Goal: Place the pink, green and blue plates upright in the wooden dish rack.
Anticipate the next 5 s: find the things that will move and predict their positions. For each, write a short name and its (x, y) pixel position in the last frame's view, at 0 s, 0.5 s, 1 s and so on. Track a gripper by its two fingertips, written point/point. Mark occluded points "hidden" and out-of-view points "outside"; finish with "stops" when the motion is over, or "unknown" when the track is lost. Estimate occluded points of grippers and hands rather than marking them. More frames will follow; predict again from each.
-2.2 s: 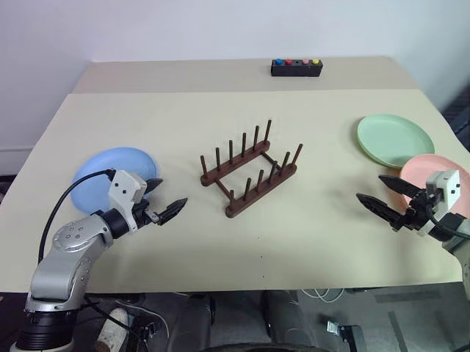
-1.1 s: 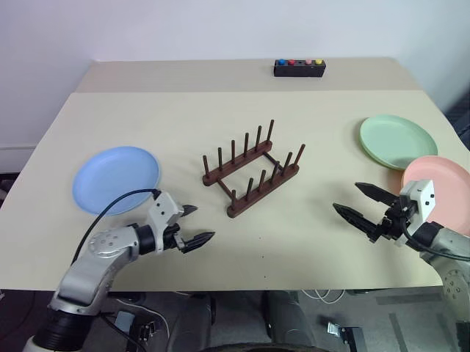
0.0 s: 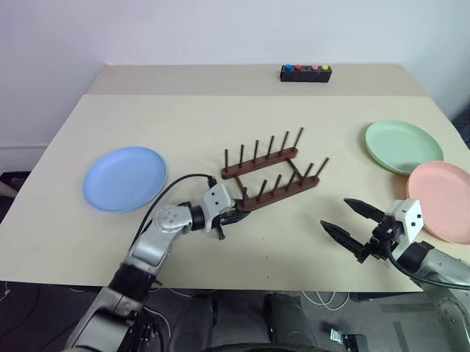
wooden dish rack: (272, 173) (298, 180) (295, 180) (295, 180) (295, 176) (293, 169) stops
pink plate: (449, 202) (449, 202) (441, 196) (441, 196) (442, 197) (441, 197) (441, 196) (443, 196) (445, 177) (447, 128) (400, 84)
blue plate: (125, 179) (124, 179) (116, 183) stops
left gripper: (243, 201)/(251, 212) (261, 199)/(265, 213) (246, 199)/(251, 214) (250, 210)/(254, 219) (257, 212)/(259, 215) (256, 200)/(258, 203) (258, 203)/(260, 206) (263, 214)/(265, 217) (265, 219)/(266, 222) stops
right gripper: (343, 199)/(320, 221) (348, 204)/(324, 225) (350, 209)/(327, 226) (339, 209)/(328, 218) (329, 202)/(326, 205) (326, 194)/(324, 197) (350, 197)/(343, 200) (392, 204)/(375, 209) (412, 191)/(396, 198) (413, 157)/(404, 162) (382, 117)/(376, 122)

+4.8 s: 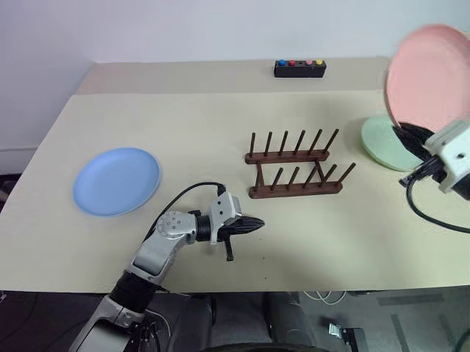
pink plate: (434, 81) (349, 89) (346, 101) (344, 110) (347, 124) (347, 140) (345, 139) stops
green plate: (399, 143) (399, 143) (399, 143) (399, 143) (399, 143) (398, 143) (396, 141) (393, 140) (408, 137) (458, 72) (386, 18)
left gripper: (264, 221)/(265, 224) (262, 220)/(264, 223) (260, 221)/(261, 224) (258, 219)/(260, 222) (257, 219)/(259, 222) (258, 218)/(259, 221) (260, 216)/(261, 219) (262, 215)/(263, 217) (259, 215)/(261, 218) (259, 215)/(261, 218) (253, 209)/(255, 211)
right gripper: (398, 122)/(392, 127) (358, 109)/(352, 114) (361, 112)/(355, 116) (361, 117)/(355, 121) (366, 124)/(358, 128) (373, 135)/(361, 142) (382, 146)/(366, 157) (391, 158)/(371, 172) (394, 161)/(384, 168) (433, 111)/(427, 117) (373, 63)/(366, 70)

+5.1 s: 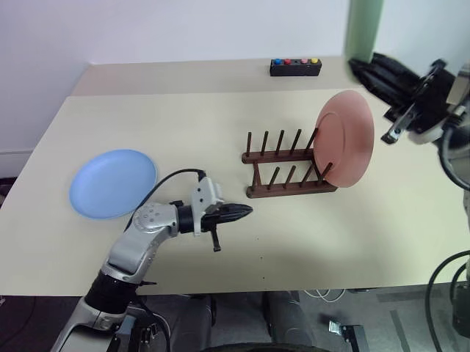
green plate: (365, 9) (303, 89) (304, 106) (310, 111) (309, 131) (309, 142) (309, 142) (306, 142) (309, 142) stops
blue plate: (113, 184) (116, 182) (116, 182) (116, 182) (116, 182) (116, 182) (116, 182) (114, 183) (114, 182) (118, 177) (133, 163)
left gripper: (251, 207)/(253, 210) (236, 202)/(237, 205) (236, 203)/(239, 205) (239, 205)/(241, 208) (239, 205)/(241, 208) (239, 205)/(241, 208) (235, 200)/(237, 204) (211, 175)/(220, 187) (87, 147)/(120, 147) (77, 162)/(97, 164) (90, 160)/(98, 160)
right gripper: (355, 54)/(348, 62) (313, 125)/(304, 131) (314, 133)/(305, 139) (319, 136)/(311, 141) (320, 134)/(307, 151) (324, 126)/(306, 153) (326, 111)/(307, 145) (325, 77)/(299, 133) (248, 132)/(241, 182) (247, 137)/(240, 185) (247, 138)/(240, 183)

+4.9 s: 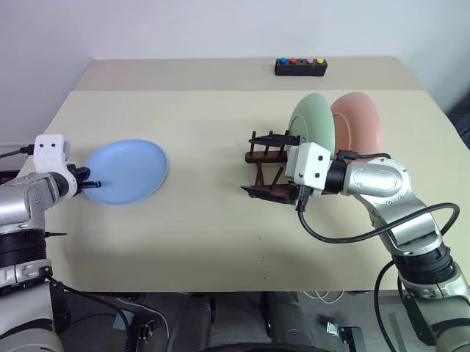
pink plate: (350, 141) (348, 140) (347, 140) (347, 139) (347, 139) (343, 139) stops
blue plate: (123, 172) (169, 130) (215, 88) (245, 65) (242, 69) (233, 67) (219, 43) (240, 78) (254, 105) (260, 117) (263, 130)
left gripper: (82, 170)/(90, 171) (122, 117)/(130, 118) (162, 64)/(170, 65) (190, 34)/(198, 34) (173, 23)/(216, 29) (65, 31)/(112, 31) (141, 136)/(173, 153) (175, 155)/(200, 176) (199, 168)/(220, 192) (201, 170)/(222, 194) (201, 171)/(222, 195)
right gripper: (248, 141)/(240, 187) (243, 128)/(237, 169) (239, 116)/(234, 151) (235, 122)/(238, 131) (236, 122)/(238, 131) (228, 123)/(231, 131) (221, 85)/(210, 93) (246, 102)/(234, 107) (262, 117)/(250, 119) (267, 125)/(256, 127) (272, 127)/(255, 133)

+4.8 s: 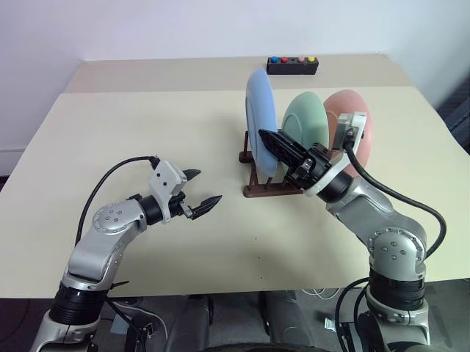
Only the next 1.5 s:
blue plate: (262, 122) (264, 141) stops
right gripper: (269, 128)/(258, 131) (276, 125)/(249, 136) (281, 122)/(256, 143) (297, 115)/(272, 142)

